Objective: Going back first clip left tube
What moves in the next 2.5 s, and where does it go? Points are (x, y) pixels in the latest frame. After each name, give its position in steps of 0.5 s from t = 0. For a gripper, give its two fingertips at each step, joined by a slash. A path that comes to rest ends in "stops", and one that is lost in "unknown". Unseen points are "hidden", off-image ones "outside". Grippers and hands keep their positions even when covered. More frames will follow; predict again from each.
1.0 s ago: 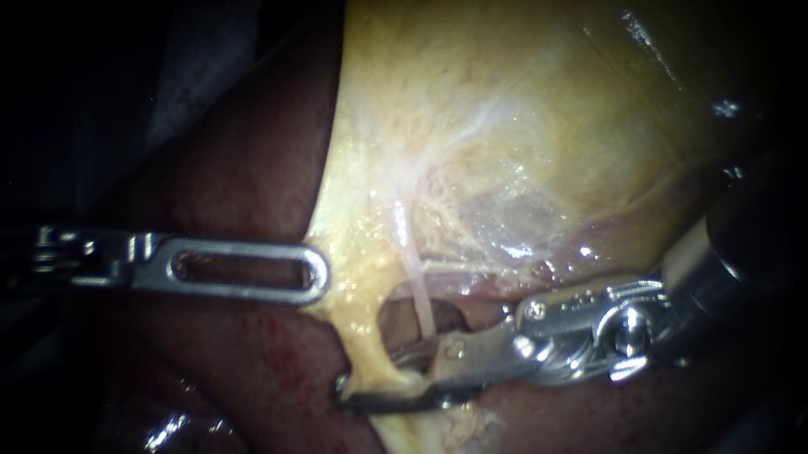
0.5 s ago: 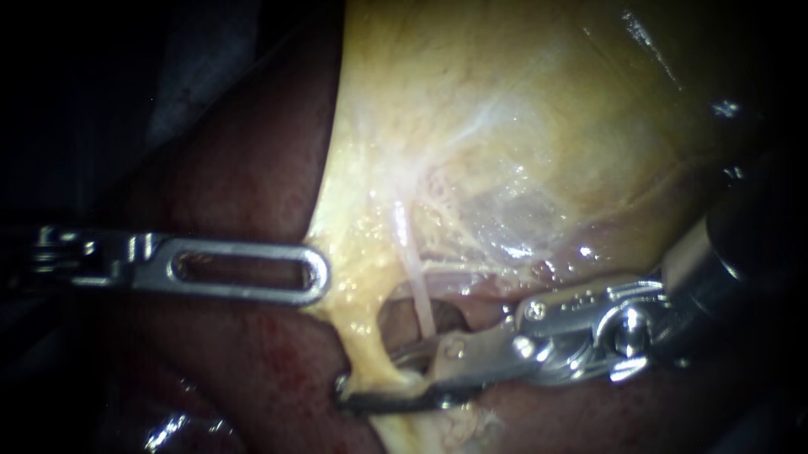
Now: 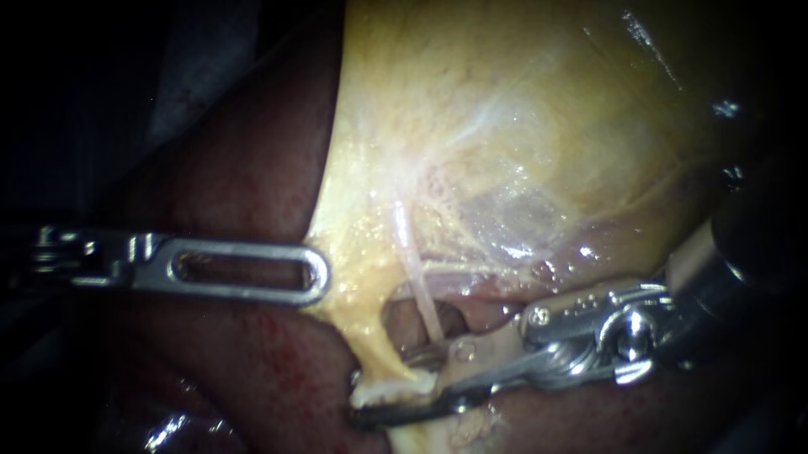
white surgical clip: (395, 388) (414, 371) (390, 385) stops
right gripper: (356, 381)/(352, 417) (377, 352)/(375, 409) (398, 323)/(390, 392) (461, 278)/(457, 350) (528, 219)/(530, 299) (548, 212)/(550, 291)

